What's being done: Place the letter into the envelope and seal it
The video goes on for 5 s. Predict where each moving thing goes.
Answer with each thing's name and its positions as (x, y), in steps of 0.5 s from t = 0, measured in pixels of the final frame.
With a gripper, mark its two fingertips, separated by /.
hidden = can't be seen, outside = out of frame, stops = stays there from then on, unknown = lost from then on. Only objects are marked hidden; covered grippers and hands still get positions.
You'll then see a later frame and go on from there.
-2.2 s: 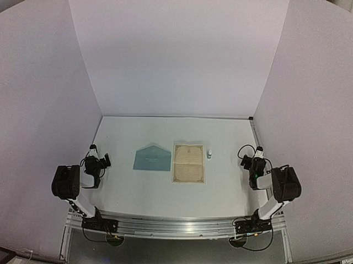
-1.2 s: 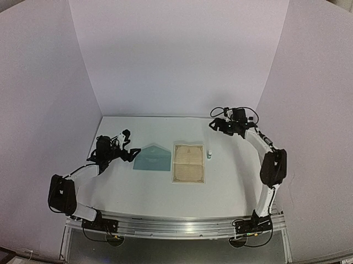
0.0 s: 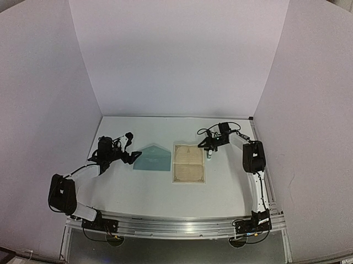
beige letter paper: (189, 163) (190, 162) (191, 152) (181, 135) (165, 134) (158, 136) (155, 140) (152, 164) (158, 169) (156, 167) (155, 164)
left gripper: (142, 152)/(132, 143) (142, 154)/(133, 144) (144, 152)/(135, 142) (147, 144)/(140, 133) (148, 141)/(143, 130) (144, 139)/(141, 132) (138, 135)/(137, 134) (143, 147)/(142, 145) (144, 152)/(144, 151) stops
right gripper: (197, 146)/(200, 144) (198, 144)/(199, 143) (195, 132)/(195, 131) (183, 117)/(183, 116) (173, 114)/(173, 112) (173, 122)/(176, 118) (177, 137)/(184, 130) (173, 153)/(182, 145) (151, 160)/(159, 151) (149, 159)/(155, 153) (147, 158)/(150, 154)

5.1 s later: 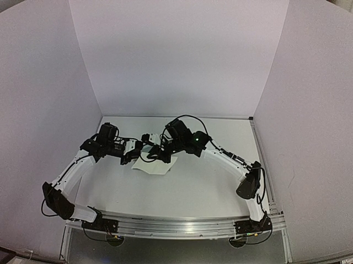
beige letter paper: (154, 163) (159, 159) (163, 155) (154, 135) (145, 125) (144, 126) (145, 132) (146, 135) (147, 139) (152, 139) (158, 134)
left gripper: (142, 154)/(142, 152) (139, 151)/(136, 143) (135, 147)/(130, 133) (136, 144)/(130, 130) (139, 143)/(134, 133) (139, 141)/(137, 138) (137, 143)/(136, 141) (136, 144)/(136, 142) (137, 145)/(137, 143) (140, 148)/(136, 136) (140, 146)/(132, 128)
right gripper: (147, 157)/(149, 155) (152, 153)/(153, 150) (157, 147)/(158, 146) (155, 127)/(155, 125) (151, 116)/(151, 114) (151, 119)/(151, 116) (152, 126)/(152, 124) (153, 131)/(154, 129) (151, 135)/(152, 133) (155, 135)/(155, 133) (161, 130)/(161, 129)

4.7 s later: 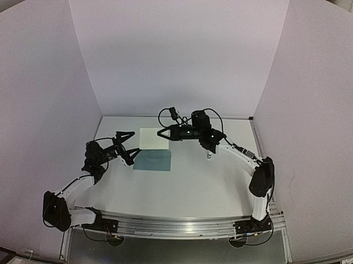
beige letter paper: (154, 139) (160, 131) (164, 125) (170, 133) (170, 135) (170, 137) (169, 139) (165, 152) (164, 154) (163, 152) (161, 151)
teal envelope: (152, 158) (152, 158) (152, 158) (152, 159) (153, 159) (152, 158) (151, 156) (150, 154) (153, 156) (154, 152) (155, 150)
left gripper: (141, 149)/(135, 133) (139, 144)/(131, 126) (138, 133)/(137, 130) (142, 145)/(139, 138) (145, 150)/(144, 146) (146, 151)/(145, 149) (143, 147)/(142, 145) (143, 148)/(143, 146) (146, 149)/(145, 147) stops
right gripper: (157, 134)/(157, 133) (162, 129)/(163, 127) (167, 125)/(167, 123) (171, 132)/(172, 130) (171, 134)/(172, 132) (172, 135)/(172, 134) (172, 138)/(172, 136) (167, 151)/(167, 149) (165, 153)/(165, 151) stops

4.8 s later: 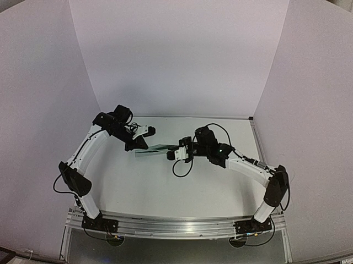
beige letter paper: (162, 151) (160, 151) (158, 151) (156, 153) (152, 156) stops
teal envelope: (155, 150) (155, 150) (154, 151) (153, 153) (151, 156) (150, 157) (148, 156) (148, 155) (146, 155) stops
right gripper: (165, 153)/(165, 151) (164, 152)/(164, 150) (162, 150)/(163, 148) (160, 151)/(160, 149) (155, 154)/(155, 152) (150, 155)/(151, 153) (151, 155)/(151, 152) (154, 152)/(155, 150) (156, 151)/(156, 149) (157, 151)/(157, 149) (158, 154)/(158, 151)

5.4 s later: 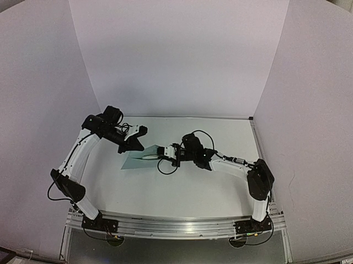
beige letter paper: (153, 158) (155, 160) (157, 161) (158, 159) (159, 162) (163, 168) (166, 174) (169, 179) stops
teal envelope: (145, 158) (147, 159) (150, 160) (152, 158) (153, 161) (157, 166) (161, 172) (164, 177) stops
left gripper: (145, 150)/(144, 148) (144, 150)/(144, 148) (144, 150)/(143, 148) (145, 149)/(144, 148) (144, 147)/(143, 145) (142, 146)/(138, 141) (140, 145)/(133, 137) stops
right gripper: (157, 156)/(157, 152) (162, 158)/(165, 151) (168, 161)/(173, 150) (168, 162)/(173, 153) (167, 161)/(169, 158) (170, 165)/(171, 162) (172, 170)/(174, 166) (175, 171)/(177, 166) (181, 161)/(186, 154) (198, 148)/(210, 145) (205, 155)/(215, 153)

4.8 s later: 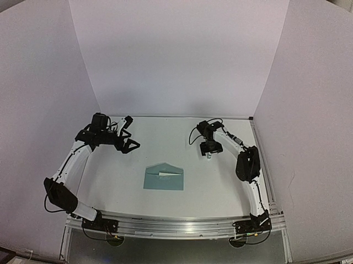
green and white glue stick: (210, 155) (210, 155) (210, 155) (178, 143) (158, 137) (152, 137) (150, 137) (149, 138) (148, 138) (146, 140) (144, 141)
white glue cap: (210, 152) (210, 152) (210, 151) (182, 141) (164, 135) (159, 135) (156, 136) (157, 136) (161, 136) (181, 132) (201, 129)
left gripper: (140, 145)/(131, 135) (140, 145)/(131, 134) (140, 145)/(131, 134) (145, 149)/(140, 134) (148, 149)/(145, 133) (149, 145)/(147, 133) (151, 140)/(149, 135) (151, 139)/(150, 136) (150, 140)/(149, 137) (148, 142)/(147, 138) (145, 144)/(145, 140)
right gripper: (203, 155)/(217, 152) (207, 154)/(213, 153) (207, 153)/(212, 152) (178, 143)/(180, 141) (159, 137)/(159, 135) (153, 137)/(154, 135) (151, 139)/(152, 136) (151, 139)/(152, 136) (154, 138)/(155, 135) (175, 134)/(175, 131) (195, 129)/(196, 127)

